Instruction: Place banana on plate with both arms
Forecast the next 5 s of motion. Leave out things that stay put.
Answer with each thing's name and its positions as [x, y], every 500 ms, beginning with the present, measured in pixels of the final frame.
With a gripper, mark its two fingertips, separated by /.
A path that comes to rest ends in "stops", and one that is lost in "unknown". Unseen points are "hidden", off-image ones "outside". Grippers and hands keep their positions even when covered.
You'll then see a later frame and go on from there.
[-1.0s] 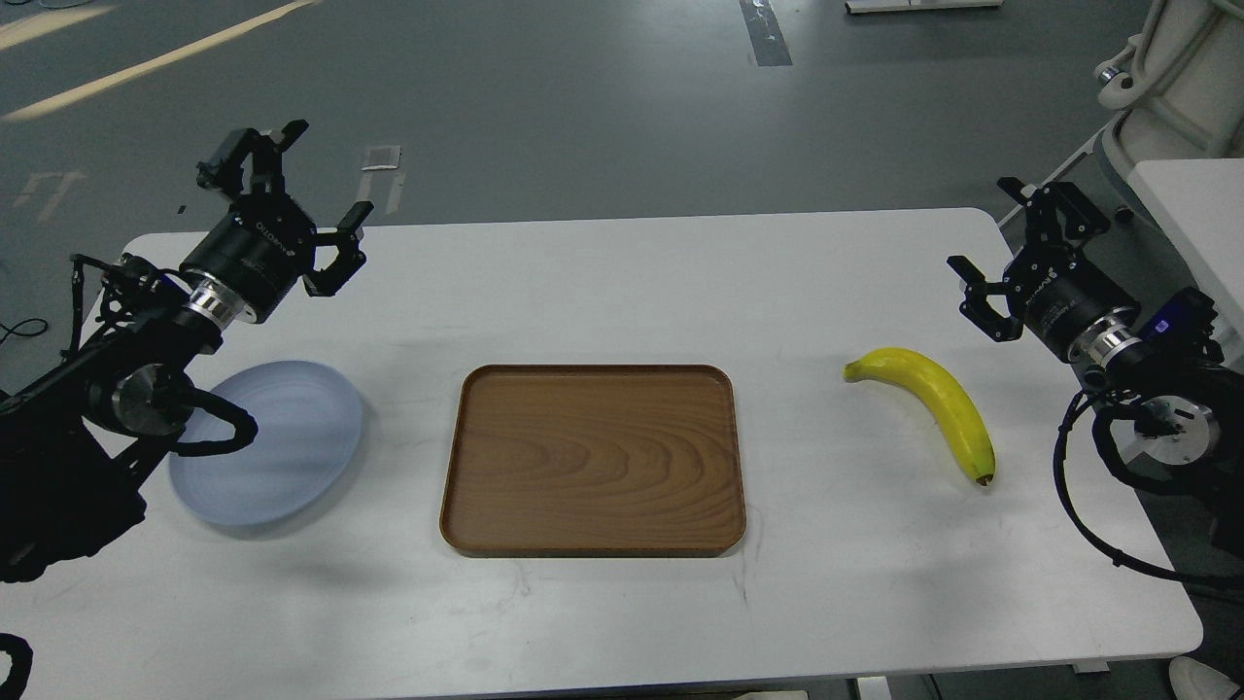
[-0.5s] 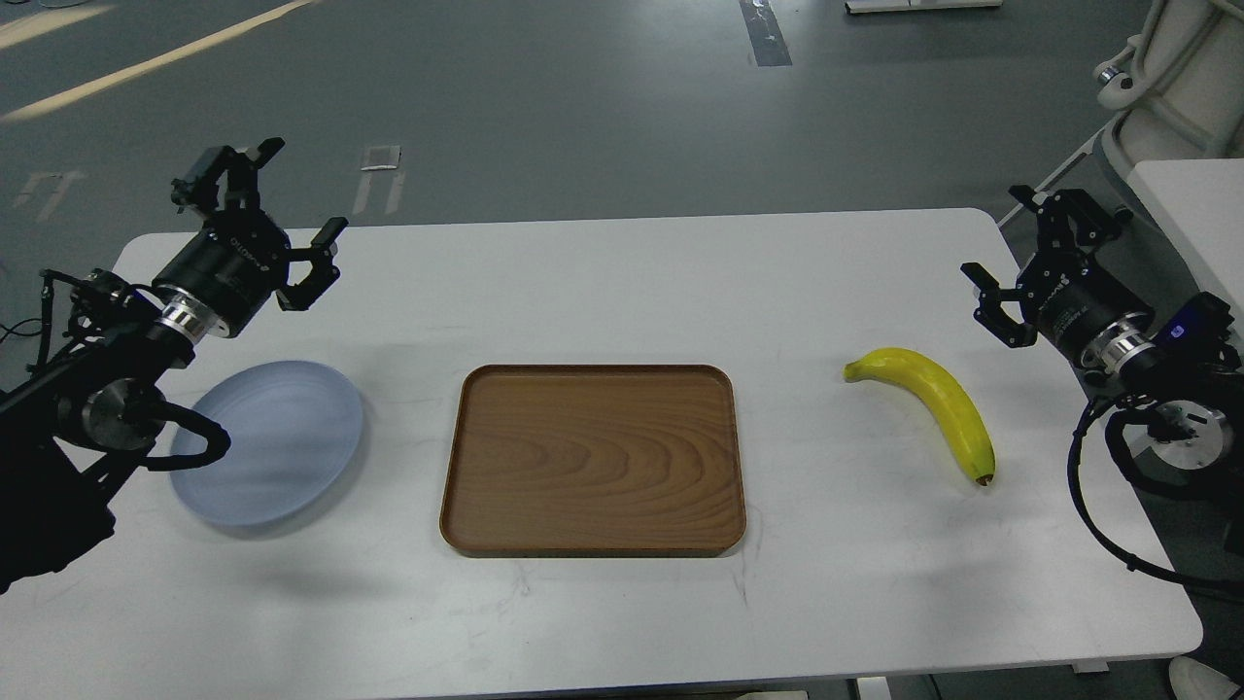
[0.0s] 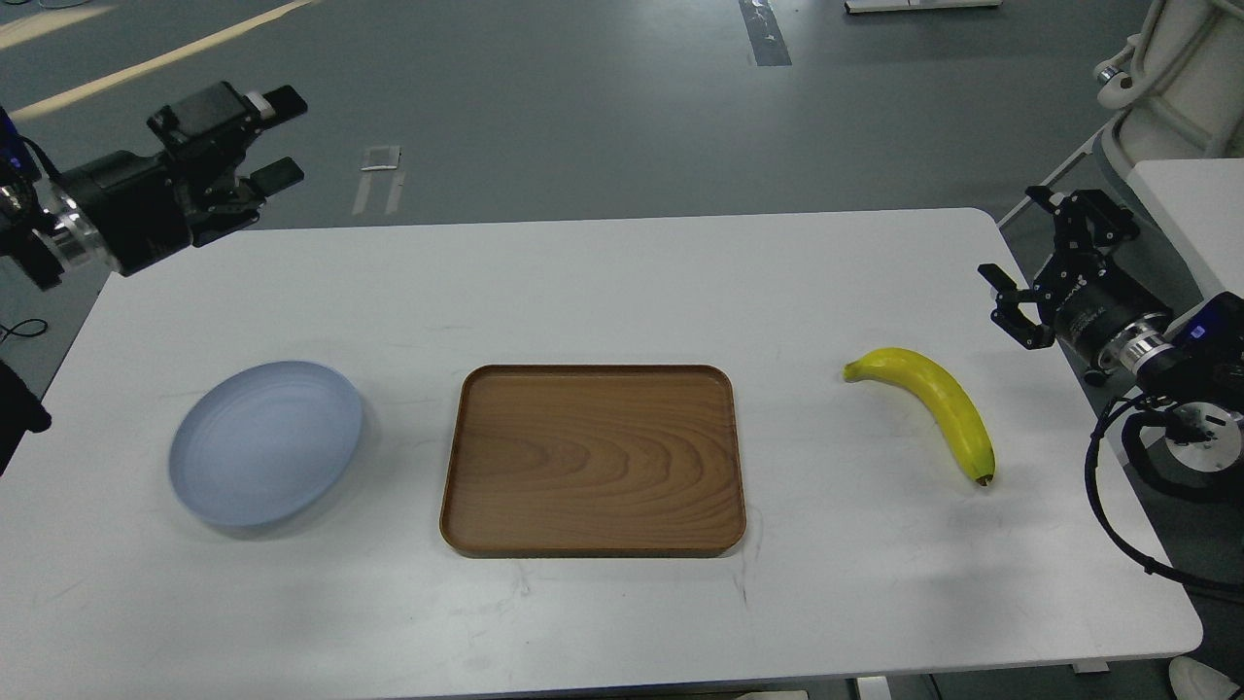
light blue plate: [268, 443] [268, 443] [268, 443] [267, 443] [280, 428] [381, 368] [517, 414] [620, 446] stops
robot's left gripper: [280, 78]/[292, 151] [282, 335]/[218, 321] [226, 412]/[158, 410] [196, 437]/[179, 437] [191, 430]/[191, 430] [308, 313]/[308, 313] [526, 348]/[526, 348] [575, 378]/[575, 378] [595, 394]/[553, 366] [625, 231]/[579, 256] [301, 91]/[357, 169]
robot's right gripper: [1040, 187]/[991, 259] [1021, 191]/[973, 262] [1015, 191]/[968, 263] [1014, 196]/[967, 267] [1014, 194]/[967, 265] [1023, 188]/[975, 260] [1027, 191]/[978, 262] [1033, 192]/[985, 263] [1032, 192]/[984, 264] [1049, 187]/[1000, 259] [1056, 196]/[1016, 271]

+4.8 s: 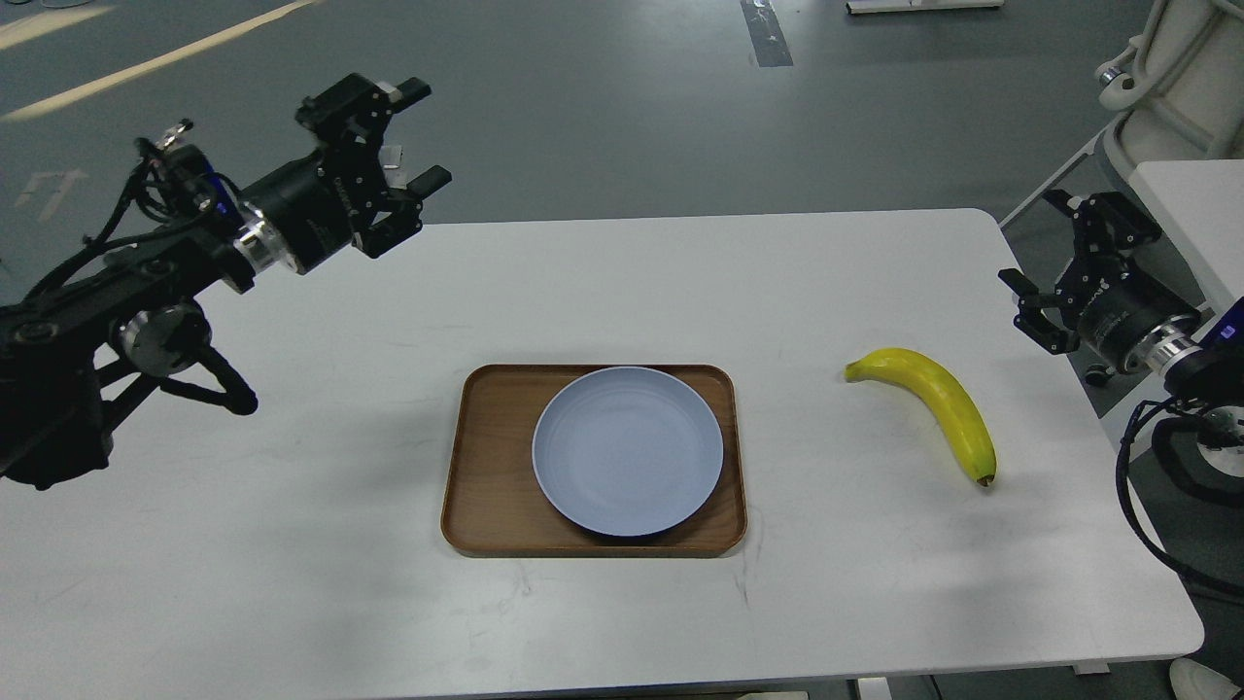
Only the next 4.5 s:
yellow banana: [937, 402] [937, 402] [937, 402] [937, 402] [941, 391] [894, 290] [698, 369] [618, 408] [623, 417] [626, 422]
robot's left gripper: [436, 82]/[456, 162] [242, 114]/[308, 188] [242, 108]/[308, 181] [248, 109]/[313, 183] [244, 109]/[310, 183] [242, 104]/[308, 178] [237, 103]/[304, 178] [224, 101]/[291, 176] [221, 100]/[289, 175] [232, 106]/[298, 180]
robot's right gripper: [1059, 189]/[1012, 261] [1014, 219]/[1028, 279] [919, 362]/[980, 358] [932, 407]/[994, 395] [955, 415]/[955, 415] [921, 314]/[921, 314] [668, 360]/[668, 360] [638, 434]/[654, 421] [639, 403]/[691, 368] [751, 129]/[778, 186]

